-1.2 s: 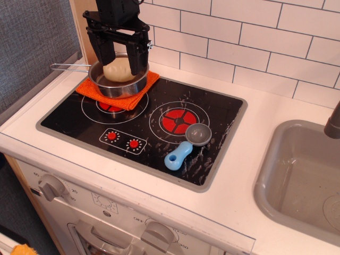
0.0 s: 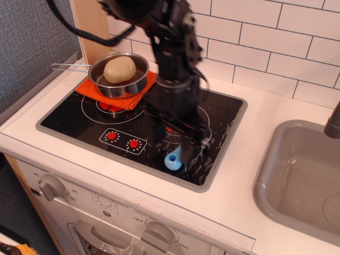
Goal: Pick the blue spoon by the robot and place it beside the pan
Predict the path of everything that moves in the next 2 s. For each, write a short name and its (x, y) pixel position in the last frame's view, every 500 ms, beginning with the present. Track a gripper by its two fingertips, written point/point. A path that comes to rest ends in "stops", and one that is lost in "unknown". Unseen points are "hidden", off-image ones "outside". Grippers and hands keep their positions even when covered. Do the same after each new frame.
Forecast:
blue-handled spoon with gray bowl: (188, 146) (187, 118) (185, 89) (182, 82) (176, 90)
black robot gripper: (157, 141)/(188, 163) (164, 118)/(188, 133) (171, 95)/(189, 104) (170, 90)/(186, 96) (164, 97)/(179, 103)

